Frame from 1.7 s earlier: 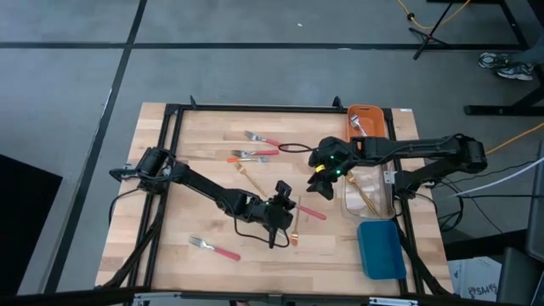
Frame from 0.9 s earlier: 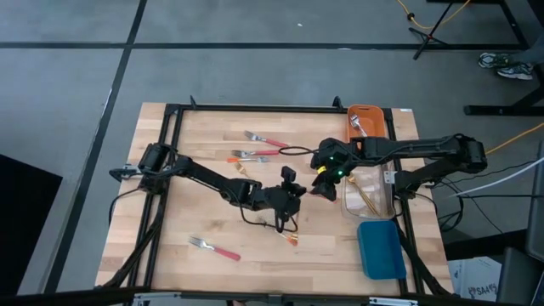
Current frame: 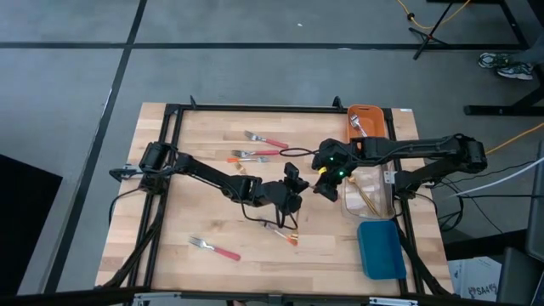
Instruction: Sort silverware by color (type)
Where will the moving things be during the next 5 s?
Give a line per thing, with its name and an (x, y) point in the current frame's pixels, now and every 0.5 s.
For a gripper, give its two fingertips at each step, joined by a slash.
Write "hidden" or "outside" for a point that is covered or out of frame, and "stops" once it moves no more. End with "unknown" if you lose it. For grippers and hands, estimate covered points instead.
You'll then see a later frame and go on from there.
pink-handled fork: (315, 188) (316, 188) (316, 188) (316, 187) (317, 186) (324, 185) (334, 198) (353, 223) (379, 253) (389, 253) (392, 251)
robot's left gripper: (308, 184)/(308, 185) (308, 184)/(308, 185) (307, 187)/(307, 188) (306, 185)/(306, 187) (307, 184)/(306, 188) (304, 195)/(304, 199) (302, 191)/(303, 195) (303, 191)/(303, 195) (303, 190)/(303, 194) stops
robot's right gripper: (314, 192)/(315, 189) (315, 191)/(315, 190) (314, 190)/(314, 190) (313, 190)/(313, 189) (314, 189)/(314, 189) (327, 184)/(328, 183) (340, 206)/(340, 205) (355, 231)/(356, 230) (379, 255)/(379, 255) (397, 262)/(397, 262) (395, 251)/(396, 250)

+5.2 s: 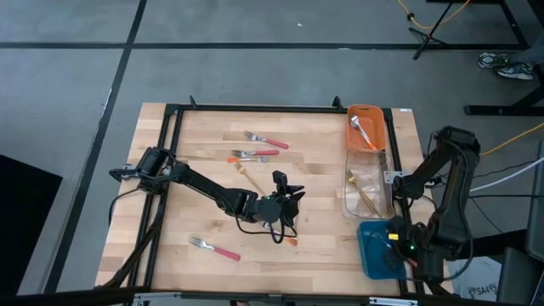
pink-handled fork: (390, 249) (388, 249) (386, 249) (383, 253) stops
robot's left gripper: (304, 187)/(305, 191) (304, 186)/(305, 191) (304, 186)/(305, 191) (304, 186)/(305, 191) (304, 186)/(305, 191) (304, 186)/(305, 190) (307, 189)/(307, 194) (307, 181)/(307, 187) (293, 173)/(293, 179) (260, 162)/(261, 168) (243, 170)/(244, 175)
robot's right gripper: (391, 250)/(392, 250) (385, 249)/(386, 248) (384, 249)/(385, 248) (383, 250)/(387, 247) (383, 250)/(387, 247) (385, 251)/(389, 247) (383, 248)/(387, 245) (374, 238)/(376, 235) (368, 224)/(368, 220) (352, 203)/(353, 198) (328, 197)/(327, 191)

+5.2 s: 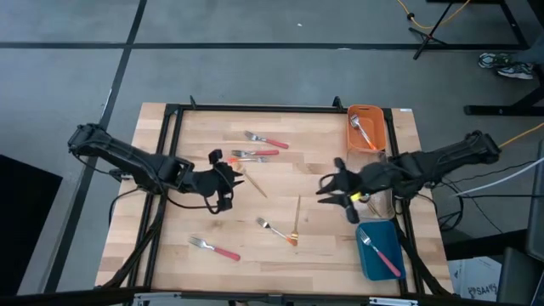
gold fork: (297, 221) (297, 221) (297, 221) (297, 221) (297, 221) (297, 220) (297, 219) (298, 218) (298, 216) (299, 209) (308, 195)
robot's right gripper: (318, 201)/(317, 195) (298, 216)/(295, 210) (294, 223)/(291, 218) (295, 224)/(292, 220) (298, 224)/(294, 220) (297, 222)/(293, 218) (295, 220)/(295, 219) (295, 220)/(295, 220) (294, 219)/(294, 219) (291, 213)/(291, 213) (300, 196)/(300, 196)

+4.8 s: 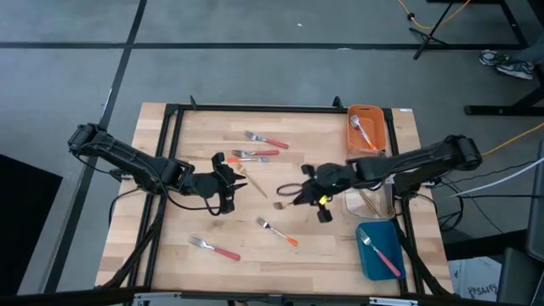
gold fork: (301, 201) (319, 186) (343, 177) (366, 173) (369, 178) (367, 184) (366, 186) (366, 188) stops
robot's right gripper: (294, 203)/(294, 203) (314, 185)/(314, 185) (340, 176)/(340, 176) (365, 170)/(365, 170) (369, 174)/(369, 174) (363, 179)/(364, 179) (362, 178)/(362, 178) (362, 182)/(362, 182) stops

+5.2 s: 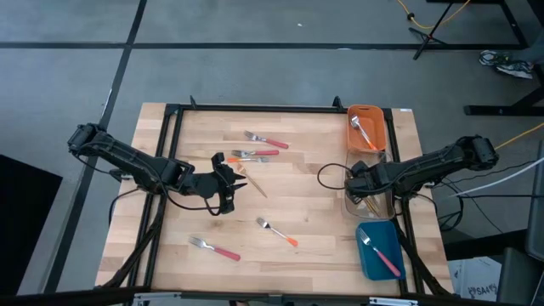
robot's right gripper: (362, 184)/(365, 182) (364, 186)/(366, 184) (368, 182)/(371, 180) (356, 177)/(359, 175) (325, 174)/(326, 171) (295, 152)/(296, 149) (272, 125)/(274, 122) (259, 124)/(262, 117) (264, 132)/(267, 126) (274, 141)/(276, 134) (282, 145)/(284, 138)

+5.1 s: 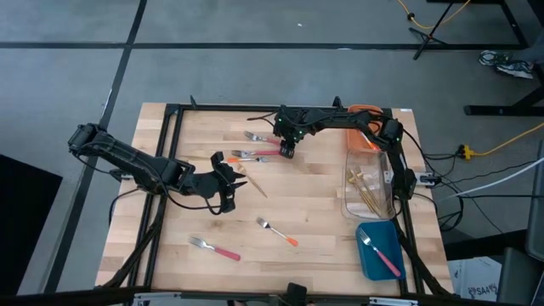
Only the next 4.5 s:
robot's left gripper: (245, 177)/(247, 182) (245, 177)/(247, 182) (245, 177)/(247, 182) (246, 178)/(247, 183) (245, 180)/(246, 185) (244, 189)/(245, 194) stops
robot's right gripper: (283, 147)/(285, 140) (285, 147)/(286, 143) (292, 151)/(293, 149) (298, 160)/(299, 159) (307, 176)/(307, 174) (315, 195)/(316, 193) (316, 211)/(316, 209) (317, 214)/(317, 212) stops

